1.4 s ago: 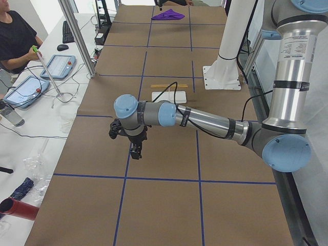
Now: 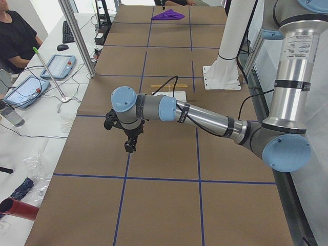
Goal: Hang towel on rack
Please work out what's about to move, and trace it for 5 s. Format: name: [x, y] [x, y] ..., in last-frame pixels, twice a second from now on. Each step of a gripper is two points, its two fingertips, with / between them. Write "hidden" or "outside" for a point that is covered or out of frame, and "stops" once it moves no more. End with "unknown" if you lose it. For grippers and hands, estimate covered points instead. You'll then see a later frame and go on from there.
purple towel: [168, 15] [168, 15] [168, 15] [168, 15] [168, 15] [168, 15] [168, 15] [165, 21] [161, 29] [157, 36] [161, 45]
robot's left gripper: [134, 150]/[141, 133] [134, 146]/[141, 129] [133, 144]/[141, 128] [133, 144]/[141, 128] [133, 145]/[141, 128] [133, 145]/[141, 128] [133, 144]/[140, 127] [133, 143]/[140, 127] [131, 142]/[139, 125] [128, 139]/[136, 122] [122, 129]/[126, 112]
robot's right gripper: [164, 9]/[163, 5] [165, 10]/[164, 6] [167, 14]/[166, 10] [167, 15]/[167, 11] [169, 16]/[169, 13] [171, 16]/[171, 14] [171, 15]/[171, 15] [166, 11]/[166, 11] [161, 9]/[161, 9] [156, 21]/[156, 21] [159, 30]/[159, 30]

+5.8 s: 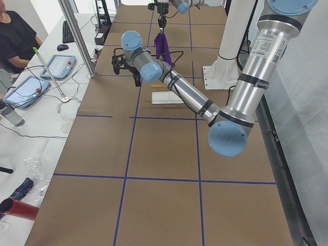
purple towel: [163, 51] [165, 53] [168, 55] [169, 57] [171, 58] [171, 58] [171, 59] [169, 66] [167, 73] [165, 80] [163, 88]
robot's left gripper: [137, 86]/[135, 72] [154, 63]/[149, 50] [161, 51]/[155, 39] [162, 48]/[155, 37] [166, 50]/[159, 40] [166, 49]/[160, 41] [164, 45]/[163, 43] [165, 46]/[165, 46] [164, 57]/[164, 57] [163, 79]/[163, 79] [160, 97]/[160, 97]
robot's right gripper: [162, 34]/[162, 34] [164, 36]/[164, 36] [167, 39]/[167, 39] [168, 40]/[168, 40] [169, 40]/[169, 40] [169, 40]/[169, 40] [169, 40]/[169, 40] [169, 39]/[169, 39] [169, 37]/[171, 37] [167, 35]/[170, 36] [163, 34]/[167, 34]

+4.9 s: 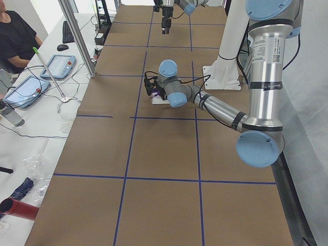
robot's left gripper: [161, 95]/[160, 95] [160, 106]/[159, 105] [159, 120]/[158, 108] [148, 144]/[153, 130] [128, 161]/[137, 146] [137, 161]/[142, 143] [143, 160]/[146, 142] [142, 158]/[146, 141] [140, 157]/[145, 139] [140, 156]/[145, 139] [140, 153]/[146, 136]
robot's right gripper: [163, 34]/[167, 34] [162, 34]/[165, 33] [159, 30]/[163, 29] [160, 22]/[162, 19] [164, 9]/[164, 5] [170, 1]/outside [171, 2]/outside [170, 3]/outside stops

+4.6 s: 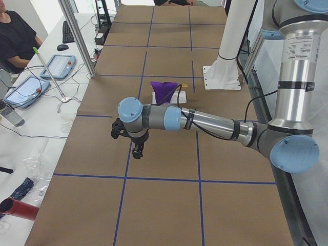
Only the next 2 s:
robot's left gripper: [141, 155]/[146, 138] [139, 151]/[145, 135] [133, 147]/[140, 130] [131, 146]/[139, 130] [129, 146]/[137, 130]

